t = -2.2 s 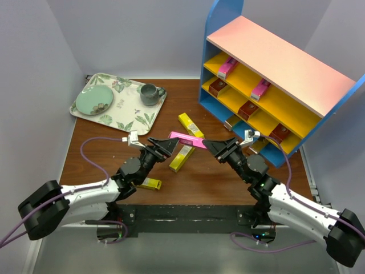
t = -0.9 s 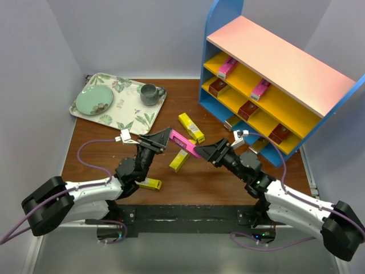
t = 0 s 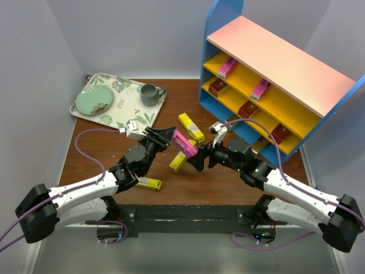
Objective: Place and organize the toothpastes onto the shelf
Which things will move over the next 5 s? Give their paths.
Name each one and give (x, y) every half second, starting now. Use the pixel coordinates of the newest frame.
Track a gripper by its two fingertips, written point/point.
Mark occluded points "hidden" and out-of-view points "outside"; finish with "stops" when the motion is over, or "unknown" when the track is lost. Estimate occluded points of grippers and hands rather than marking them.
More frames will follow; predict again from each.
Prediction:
pink toothpaste box: (185, 144) (184, 147) (186, 146) (194, 139) (225, 131) (256, 130) (277, 128) (280, 125) (283, 121) (288, 125) (293, 128)
robot's left gripper: (170, 130)/(174, 127) (170, 131)/(175, 128) (171, 130)/(176, 127) (159, 117)/(176, 113) (126, 98)/(149, 96) (125, 105)/(149, 104) stops
robot's right gripper: (187, 160)/(199, 151) (187, 164)/(195, 155) (189, 162)/(193, 158) (194, 159)/(199, 156) (218, 150)/(223, 151) (243, 144)/(246, 147) (258, 137)/(259, 142) (265, 131)/(264, 136) (261, 126)/(261, 131) (273, 127)/(271, 133) (282, 133)/(280, 140)

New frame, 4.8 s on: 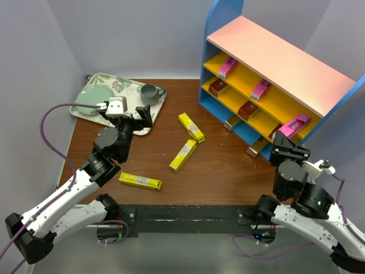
pink toothpaste box: (291, 127) (294, 129) (297, 131) (298, 133) (299, 135) (296, 131) (296, 130) (296, 130) (291, 127) (253, 157) (201, 198)
robot's right gripper: (277, 130)/(276, 137) (286, 133)/(283, 143) (285, 129)/(282, 146) (293, 131)/(289, 148) (293, 135)/(292, 151) (289, 130)/(285, 145) (285, 130)/(283, 147) (292, 133)/(287, 149) (283, 125)/(281, 142) (277, 120)/(276, 138) (263, 126)/(274, 141)

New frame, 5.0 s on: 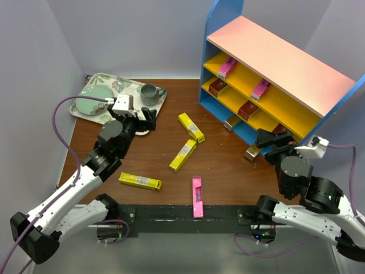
pink toothpaste box: (197, 197) (196, 197) (196, 197) (196, 197) (195, 197) (194, 188) (193, 166) (191, 161) (191, 160) (193, 159) (193, 157)
robot's left gripper: (133, 107)/(155, 109) (143, 118)/(163, 123) (164, 152)/(181, 158) (183, 173)/(201, 180) (192, 179)/(204, 183) (192, 175)/(201, 177) (189, 146)/(197, 146) (184, 143)/(192, 142) (185, 144)/(193, 143) (188, 143)/(196, 142) (182, 141)/(198, 140)
robot's right gripper: (258, 128)/(272, 141) (207, 165)/(227, 159) (207, 169)/(226, 163) (220, 163)/(239, 163) (220, 168)/(239, 169) (213, 171)/(230, 169) (199, 179)/(215, 170) (188, 180)/(205, 170) (181, 176)/(199, 170) (193, 172)/(201, 170) (193, 170)/(200, 169)

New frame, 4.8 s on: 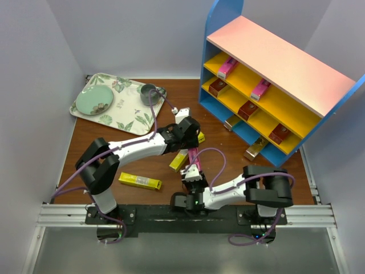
pink toothpaste box: (194, 158) (192, 155) (195, 137) (222, 115) (255, 102) (272, 104) hidden hidden hidden hidden hidden
robot's left gripper: (187, 143)/(197, 142) (174, 128)/(194, 127) (127, 92)/(149, 86) (118, 99)/(140, 95) stops
robot's right gripper: (193, 171)/(200, 170) (192, 170)/(200, 168) (195, 156)/(204, 154) (219, 135)/(229, 135) (246, 122)/(255, 124) (265, 119)/(274, 122) (277, 116)/(286, 120) (280, 113)/(289, 118) (280, 115)/(289, 119) (275, 112)/(288, 119) (275, 111)/(290, 120)

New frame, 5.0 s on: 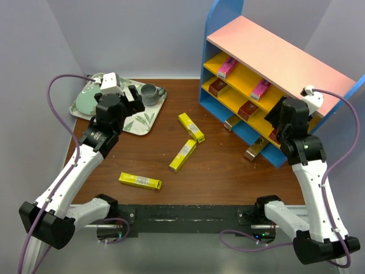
yellow toothpaste box: (182, 156) (182, 156) (182, 156) (182, 156) (182, 156) (182, 156) (180, 153) (176, 148) (173, 145) (172, 143) (171, 142)
robot's left gripper: (118, 101)/(140, 96) (118, 101)/(139, 96) (119, 103)/(140, 99) (124, 113)/(145, 113) (156, 138)/(174, 145) (178, 144)/(194, 152) (184, 148)/(192, 153) (180, 150)/(186, 152) (174, 136)/(178, 137) (173, 132)/(175, 133) (172, 129)/(173, 130)
robot's right gripper: (274, 111)/(289, 120) (272, 110)/(292, 118) (246, 120)/(265, 121) (203, 144)/(219, 138) (197, 160)/(213, 153) (202, 160)/(217, 156) (202, 161)/(217, 156) (198, 161)/(212, 156) (185, 163)/(196, 157) (176, 164)/(182, 156) (170, 161)/(173, 154)

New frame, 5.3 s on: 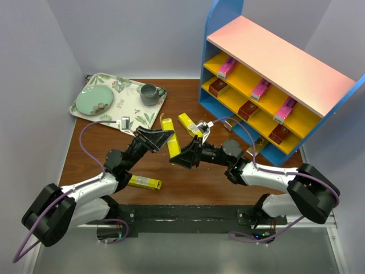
yellow toothpaste box: (171, 141) (177, 128) (194, 91) (214, 67) (232, 56) (246, 47) (247, 46) (241, 43) (236, 41) stops
robot's left gripper: (172, 129)/(173, 131) (164, 125)/(170, 129) (128, 110)/(147, 108) (114, 123)/(138, 124) (118, 128)/(140, 130) stops
robot's right gripper: (170, 160)/(171, 156) (174, 156)/(177, 152) (192, 118)/(199, 114) (224, 75)/(233, 74) (248, 59)/(258, 59) (244, 61)/(260, 61) (240, 61)/(255, 61) (230, 56)/(244, 56) (223, 52)/(240, 53) (219, 52)/(236, 53) (220, 51)/(236, 52)

